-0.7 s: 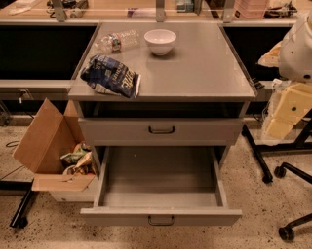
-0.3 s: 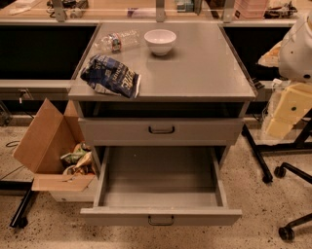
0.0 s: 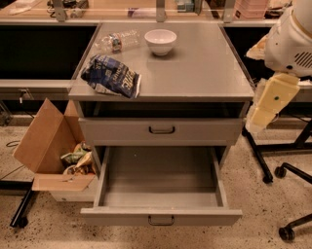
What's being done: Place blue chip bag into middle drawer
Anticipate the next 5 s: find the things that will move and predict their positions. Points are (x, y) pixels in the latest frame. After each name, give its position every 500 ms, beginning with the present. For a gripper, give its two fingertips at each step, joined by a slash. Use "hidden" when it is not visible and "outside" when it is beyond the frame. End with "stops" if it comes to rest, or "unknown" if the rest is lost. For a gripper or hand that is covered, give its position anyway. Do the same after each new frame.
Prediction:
blue chip bag: (111, 76) (111, 76) (111, 76) (111, 76) (111, 76) (111, 76) (110, 78) (109, 82) (111, 89) (123, 104) (131, 119)
robot gripper: (253, 131)/(248, 121) (205, 108)/(203, 100) (183, 100)/(182, 92) (167, 98)/(167, 89) (136, 94)/(136, 85) (120, 95)/(121, 82) (112, 94)/(114, 80) (110, 93)/(113, 82) (115, 96)/(117, 90) (129, 109)/(130, 105) (138, 125)/(139, 121)

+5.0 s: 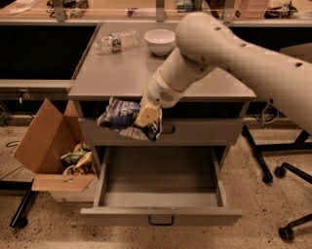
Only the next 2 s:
blue chip bag: (131, 119) (138, 150) (145, 180) (151, 186) (158, 183)
robot gripper: (138, 125)/(139, 121) (145, 155)/(145, 150) (152, 184)/(152, 179) (155, 191)/(155, 187) (159, 190)/(159, 185)

